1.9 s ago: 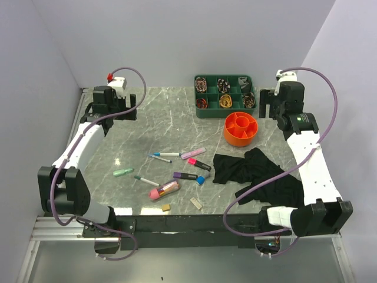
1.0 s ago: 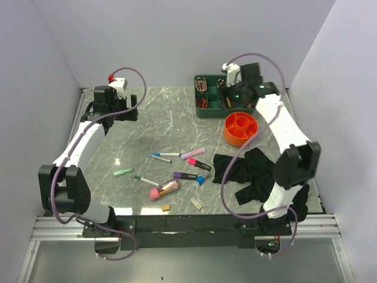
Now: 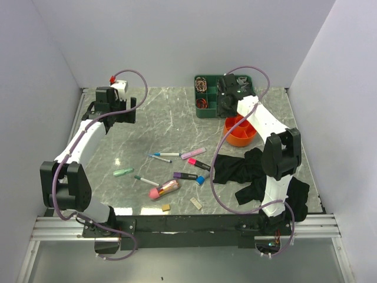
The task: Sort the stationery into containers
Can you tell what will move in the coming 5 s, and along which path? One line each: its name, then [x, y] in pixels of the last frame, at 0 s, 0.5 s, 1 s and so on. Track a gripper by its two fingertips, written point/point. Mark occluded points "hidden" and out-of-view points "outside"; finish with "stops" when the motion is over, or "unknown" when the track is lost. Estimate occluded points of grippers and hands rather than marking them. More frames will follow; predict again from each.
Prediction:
orange round organizer: [240, 129] [240, 128] [233, 127] [204, 130] [186, 126] [174, 123] [167, 127] stops
robot's left gripper: [115, 113]/[134, 116] [115, 113]/[135, 116] [116, 113]/[135, 116] [112, 115]/[132, 119] [99, 114]/[121, 116] [95, 114]/[117, 114] [96, 111]/[118, 112] [97, 111]/[119, 112] [100, 116]/[121, 117] stops
robot's right gripper: [220, 116]/[228, 116] [223, 122]/[229, 122] [220, 125]/[220, 125] [189, 139]/[189, 139] [172, 136]/[172, 136] [163, 134]/[163, 134] [159, 142]/[166, 129] [190, 139]/[194, 119] [194, 153]/[193, 145] [187, 159]/[184, 150] [186, 160]/[183, 150]

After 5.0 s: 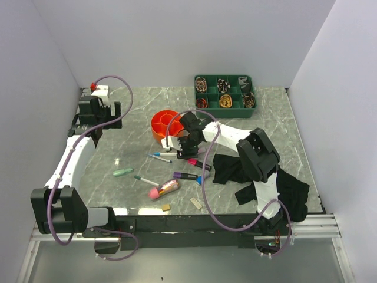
pale lilac highlighter: [193, 153] [194, 154] [182, 119] [171, 97] [168, 98] [170, 107] [171, 114] stops
robot's left gripper: [98, 119]/[119, 119] [98, 118]/[119, 119] [101, 119]/[121, 119] [105, 119]/[125, 120] [106, 119]/[126, 120] [106, 119]/[125, 120] [104, 115]/[124, 116] [100, 110]/[121, 110] [99, 112]/[120, 112] stops
robot's right gripper: [186, 159]/[183, 150] [187, 159]/[185, 156] [176, 115]/[177, 111] [164, 91]/[166, 88] [163, 94]/[165, 91] [165, 101]/[167, 99] [166, 107]/[174, 99] [188, 138]/[192, 125] [193, 164]/[196, 152] [194, 168]/[197, 157] [192, 158]/[193, 154]

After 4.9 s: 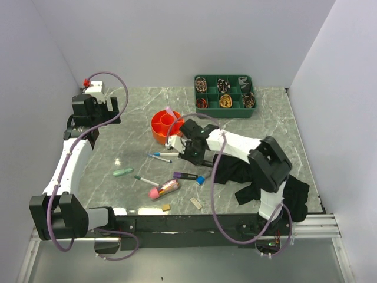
black highlighter with pink cap: [201, 162] [187, 126] [175, 105] [173, 109] [172, 113] stops
black highlighter with purple cap: [185, 176] [185, 176] [185, 176] [185, 176] [185, 176] [185, 176] [185, 176] [185, 176] [187, 148] [184, 114] [177, 107]
robot's left gripper: [97, 113]/[118, 112] [103, 117]/[123, 117] [104, 116]/[124, 116] [103, 114]/[123, 114] [103, 114]/[122, 114] [100, 110]/[120, 110] [99, 115]/[120, 114] [99, 118]/[120, 117] [101, 120]/[121, 119] [106, 117]/[125, 116] [106, 117]/[125, 118]
robot's right gripper: [195, 163]/[196, 159] [183, 107]/[186, 103] [169, 101]/[172, 98] [166, 105]/[168, 102] [165, 111]/[172, 103] [174, 123]/[178, 109] [188, 181]/[186, 170] [182, 181]/[181, 173] [185, 169]/[185, 165] [181, 113]/[183, 109] [171, 103]/[174, 99]

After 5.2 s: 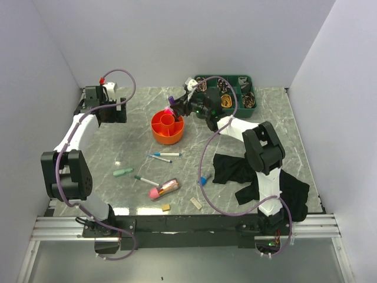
black highlighter with purple cap: [175, 107] [175, 108] [174, 116] stops
blue and grey glue stick: [205, 179] [201, 177] [198, 176] stops
robot's left gripper: [107, 118]/[126, 118] [108, 118]/[126, 119] [108, 117]/[127, 118] [115, 114]/[132, 120] [125, 138]/[135, 149] [90, 141]/[104, 142] [88, 140]/[103, 139] [89, 140]/[103, 139] [89, 139]/[103, 137] [89, 140]/[103, 138] [88, 134]/[102, 133]
robot's right gripper: [171, 105]/[173, 102] [171, 107]/[174, 103] [171, 120]/[178, 110] [175, 108]/[184, 94] [187, 147]/[189, 135] [155, 159]/[156, 150] [145, 165]/[146, 155] [143, 159]/[146, 149] [147, 161]/[149, 154] [148, 159]/[148, 159] [146, 157]/[146, 157]

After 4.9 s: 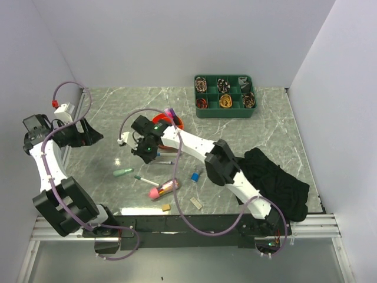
thin grey-blue pen: [161, 162] [173, 139] [178, 122] [174, 117] [175, 123] hidden hidden hidden hidden hidden hidden
white marker with blue cap: [167, 154] [167, 154] [167, 154] [167, 154] [167, 154] [167, 154] [167, 154] [167, 154] [167, 154] [168, 157] [169, 138]
robot's left gripper: [88, 136]/[102, 135] [101, 125]/[117, 129] [105, 124]/[121, 125] [105, 124]/[121, 124] [105, 125]/[121, 125] [107, 120]/[122, 121] [84, 120]/[101, 116] [83, 125]/[99, 122] [83, 126]/[99, 123] [83, 127]/[99, 124] [85, 128]/[101, 125]
robot's right gripper: [147, 161]/[147, 161] [167, 117]/[167, 117] [172, 112]/[172, 112] [168, 107]/[169, 106] [170, 112]/[171, 111] [170, 118]/[176, 106] [158, 169]/[156, 158] [157, 164]/[156, 154] [156, 162]/[156, 151] [157, 160]/[157, 159] [150, 155]/[150, 155]

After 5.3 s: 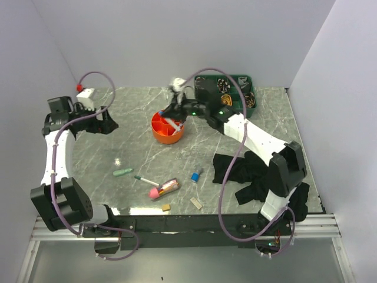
white marker with blue cap: [170, 121] [174, 109] [177, 112] [177, 118] [176, 124] [176, 126] [176, 126] [176, 126] [176, 126] hidden [176, 126]
white marker with green cap: [147, 181] [147, 181] [147, 181] [147, 181] [147, 181] [147, 181] [147, 181] [147, 180] [152, 169] [170, 128] [175, 113]
robot's left gripper: [101, 122]/[117, 125] [106, 115]/[122, 117] [107, 113]/[124, 115] [108, 114]/[125, 116] [109, 115]/[126, 117] [93, 119]/[111, 117] [69, 121]/[88, 114] [58, 127]/[76, 118] [62, 128]/[79, 120] [102, 121]/[118, 125] [116, 132]/[132, 138]
robot's right gripper: [161, 115]/[161, 115] [172, 99]/[172, 99] [175, 104]/[175, 104] [175, 109]/[175, 109] [173, 116]/[180, 112] [157, 131]/[163, 119] [147, 179]/[151, 167] [143, 183]/[146, 172] [143, 177]/[143, 177] [172, 114]/[172, 114] [172, 109]/[172, 109]

